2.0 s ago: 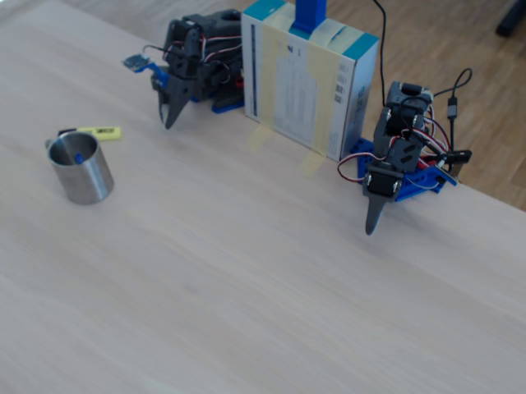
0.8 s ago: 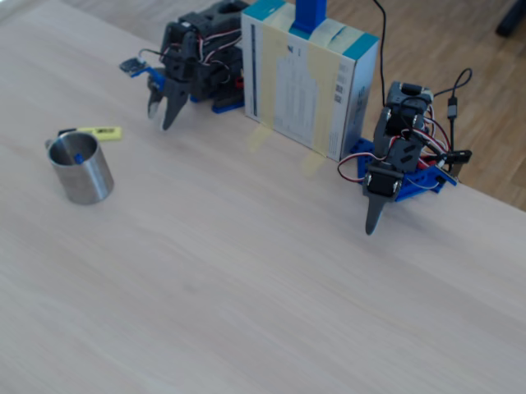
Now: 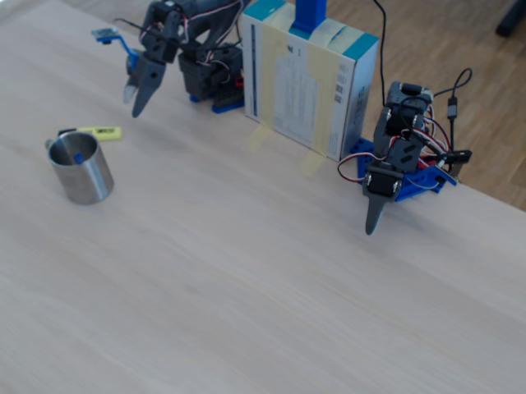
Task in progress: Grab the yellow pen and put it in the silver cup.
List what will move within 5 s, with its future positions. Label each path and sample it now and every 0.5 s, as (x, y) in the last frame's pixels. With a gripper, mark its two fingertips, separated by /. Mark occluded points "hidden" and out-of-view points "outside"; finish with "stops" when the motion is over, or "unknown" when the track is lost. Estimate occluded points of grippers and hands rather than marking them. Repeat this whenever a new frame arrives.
gripper: (125, 120)/(132, 117) (102, 111)/(113, 109) (77, 103)/(92, 104) (77, 121)/(92, 119) (71, 125)/(87, 122) (71, 134)/(87, 129) (77, 135)/(92, 129) (87, 142)/(102, 134) (89, 145)/(103, 137) (90, 147)/(105, 138) (87, 146)/(98, 140)

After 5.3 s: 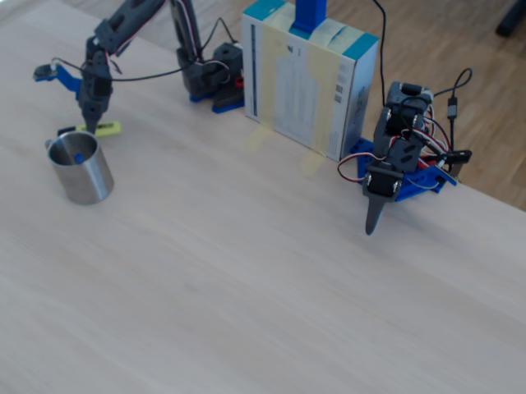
gripper: (87, 146)/(95, 141) (87, 146)/(96, 141) (87, 146)/(95, 142) (87, 145)/(94, 142) (87, 145)/(93, 141) (83, 142)/(90, 138) (82, 139)/(89, 136) (81, 138)/(86, 136) (78, 136)/(82, 134) (77, 134)/(80, 133) (74, 131)/(78, 130)

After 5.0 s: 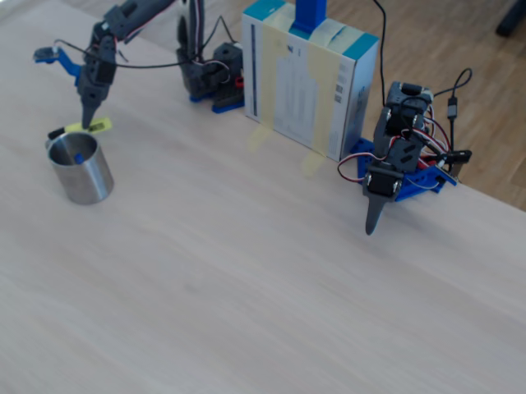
yellow highlighter pen: (81, 130) (72, 122) (59, 110) (46, 93) (31, 76) (20, 64) (27, 62) (42, 56) (50, 63) (55, 82) (58, 103)
gripper: (74, 131)/(78, 130) (67, 124)/(70, 123) (57, 112)/(61, 111) (44, 95)/(48, 95) (28, 75)/(31, 76) (13, 53)/(14, 55) (28, 59)/(27, 61) (50, 53)/(47, 56) (57, 54)/(54, 56) (61, 78)/(58, 81) (65, 106)/(62, 109)

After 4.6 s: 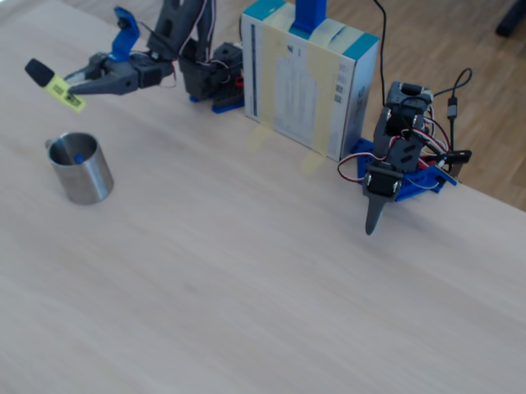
yellow highlighter pen: (56, 85) (58, 108) (60, 124) (62, 136) (63, 144) (64, 146) (66, 147) (67, 149) (71, 157) (74, 164) (74, 164)
gripper: (62, 84)/(59, 87) (63, 108)/(61, 110) (63, 127)/(62, 128) (64, 134)/(63, 135) (69, 143)/(67, 144) (68, 145)/(67, 145) (69, 147)/(69, 147) (69, 147)/(69, 147) (69, 147)/(68, 148) (67, 144)/(63, 146) (74, 147)/(68, 149)

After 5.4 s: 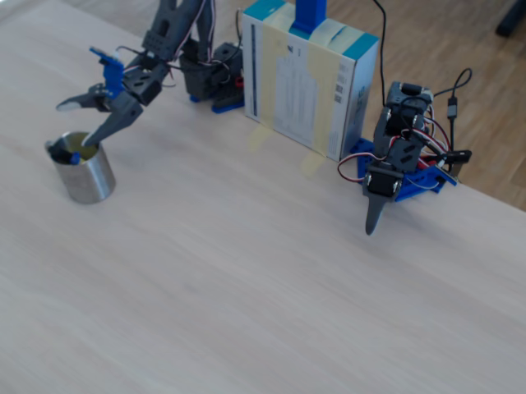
gripper: (77, 143)/(69, 145) (88, 139)/(78, 142) (95, 122)/(83, 128) (104, 112)/(90, 120) (110, 109)/(96, 117) (119, 115)/(109, 121) (126, 120)/(119, 123) (138, 130)/(133, 128) (155, 135)/(152, 126) (166, 135)/(164, 122) (165, 136)/(164, 128)

